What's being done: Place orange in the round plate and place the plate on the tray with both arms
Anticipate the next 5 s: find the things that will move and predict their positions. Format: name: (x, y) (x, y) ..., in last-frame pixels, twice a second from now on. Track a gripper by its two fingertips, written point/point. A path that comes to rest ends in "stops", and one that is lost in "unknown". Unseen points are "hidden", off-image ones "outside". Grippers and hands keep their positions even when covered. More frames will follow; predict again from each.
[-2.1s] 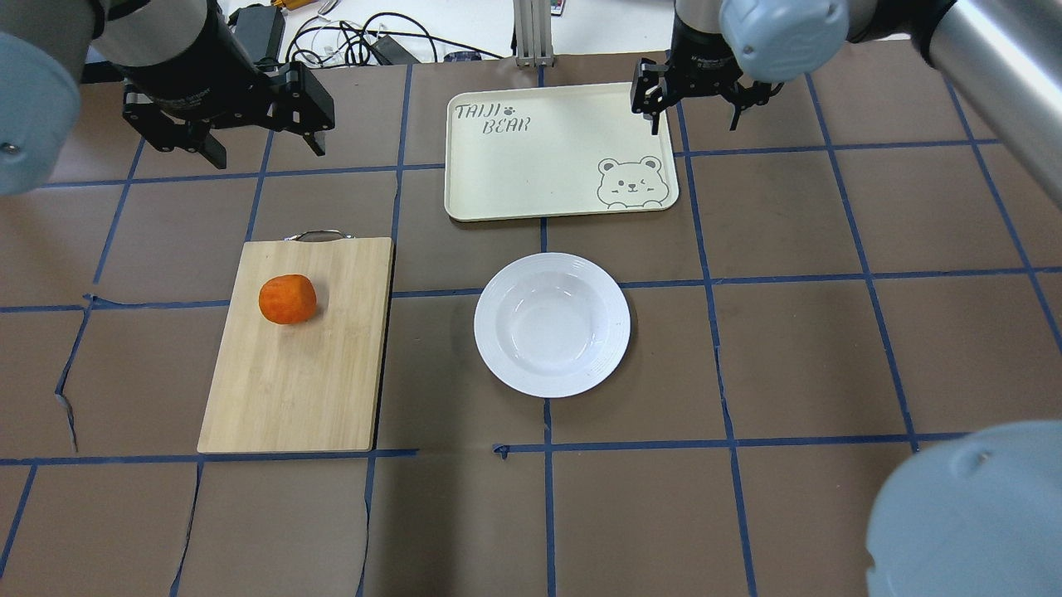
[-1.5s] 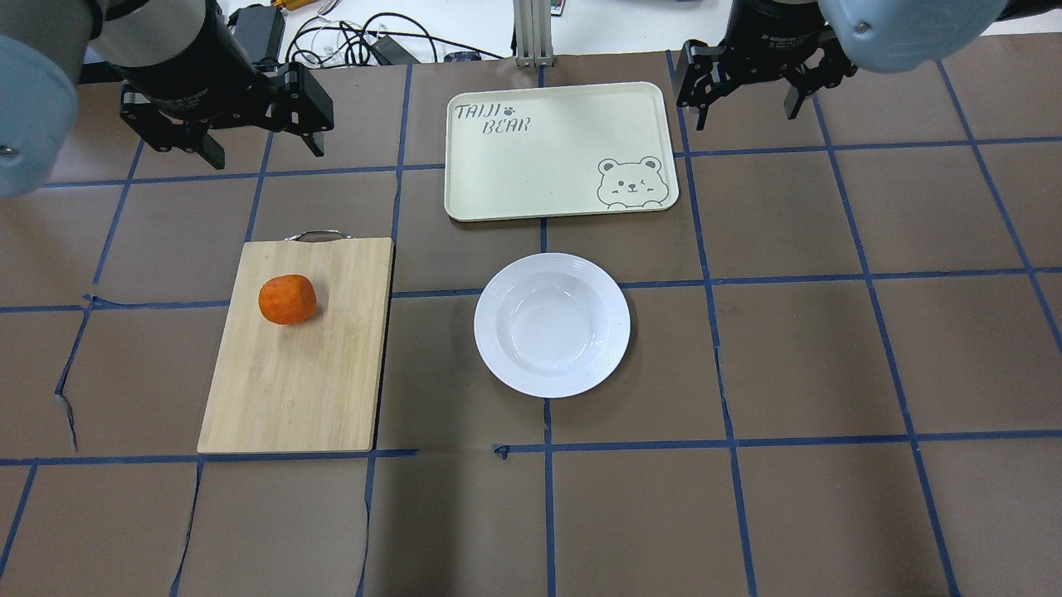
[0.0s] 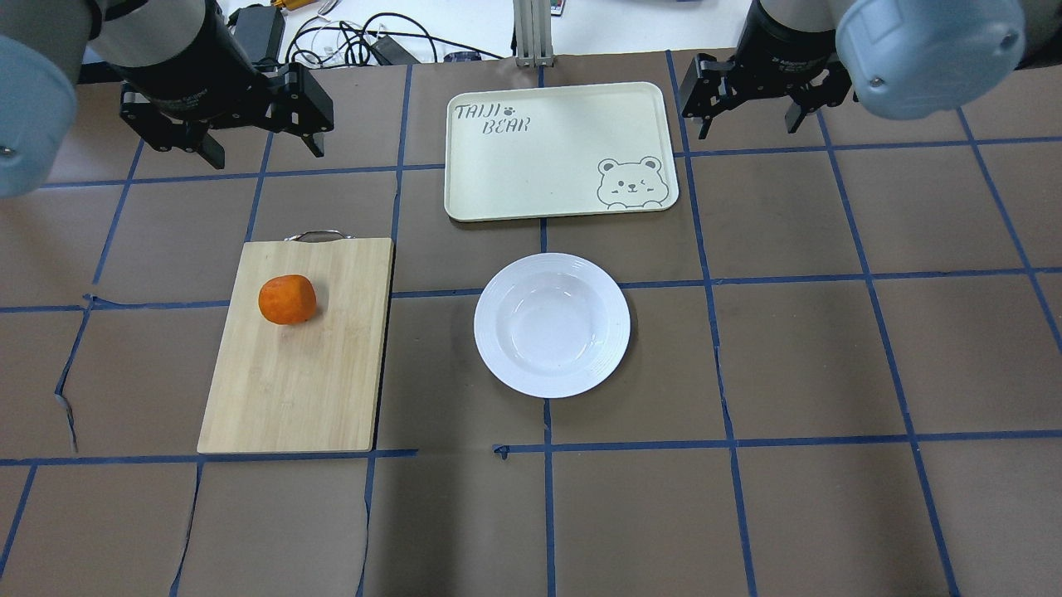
orange: (287, 300) (287, 300) (287, 300) (287, 300) (287, 300) (289, 300) (369, 301) (450, 302) (527, 319) (524, 328) (524, 328)
robot's left gripper: (224, 162)/(314, 150) (225, 163)/(315, 152) (237, 196)/(321, 186) (240, 266)/(310, 257) (249, 296)/(312, 292) (262, 302)/(316, 299) (304, 292)/(349, 285) (437, 305)/(479, 285) (515, 332)/(554, 307) (490, 290)/(543, 255) (343, 211)/(411, 184)
robot's right gripper: (704, 132)/(786, 127) (703, 133)/(785, 128) (706, 128)/(788, 125) (706, 120)/(789, 121) (704, 122)/(787, 122) (704, 121)/(787, 122) (706, 120)/(789, 120) (710, 119)/(794, 118) (707, 132)/(791, 132) (704, 130)/(787, 132) (673, 168)/(745, 179)

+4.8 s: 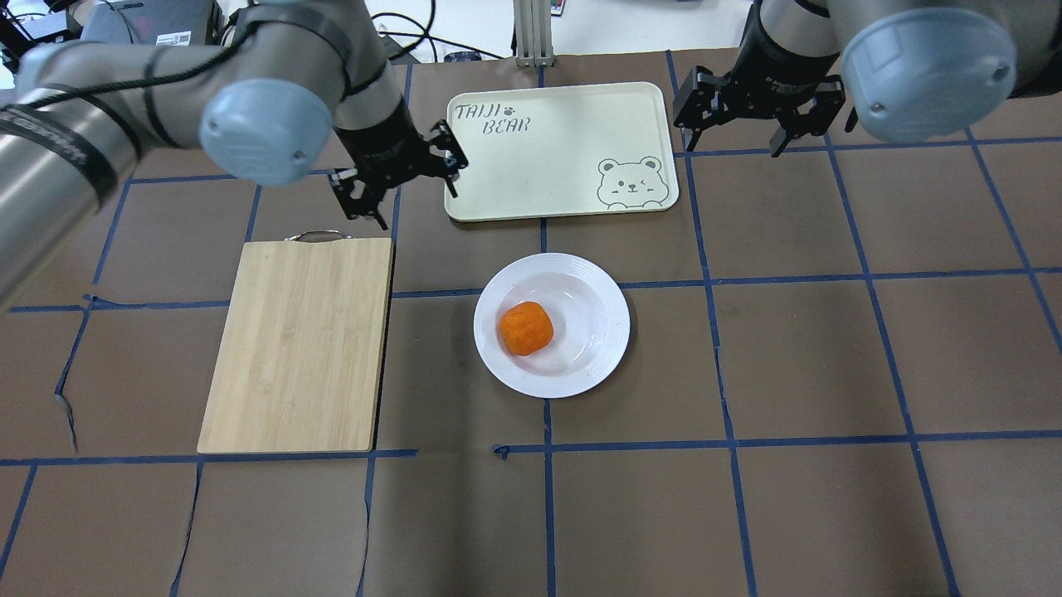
orange: (524, 328) (524, 328) (524, 328) (524, 328) (524, 328) (521, 327) (523, 325) (524, 286) (525, 199) (529, 141) (537, 127)
white round plate: (553, 325) (553, 325) (553, 325) (553, 325) (553, 325) (547, 322) (542, 312) (542, 269) (543, 185) (548, 131) (560, 130)
robot's left gripper: (392, 225)/(455, 194) (276, 191)/(357, 166) (257, 159)/(344, 141) (254, 166)/(342, 150) stops
robot's right gripper: (690, 145)/(767, 151) (634, 220)/(698, 241) (603, 296)/(659, 316) (582, 319)/(633, 343) (577, 331)/(625, 355) (566, 338)/(611, 361) (577, 333)/(593, 342) (585, 286)/(588, 288) (583, 197)/(587, 199) (589, 145)/(592, 148) (596, 137)/(617, 157)

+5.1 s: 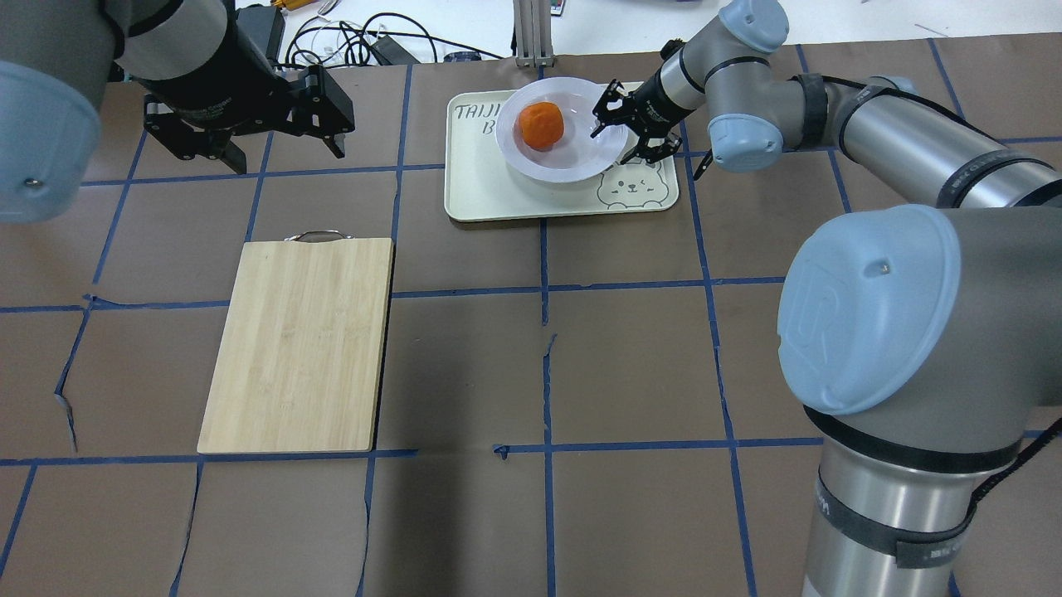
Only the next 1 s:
robot's right gripper: (598, 132)/(626, 156) (655, 120)/(709, 134) (714, 114)/(790, 115)

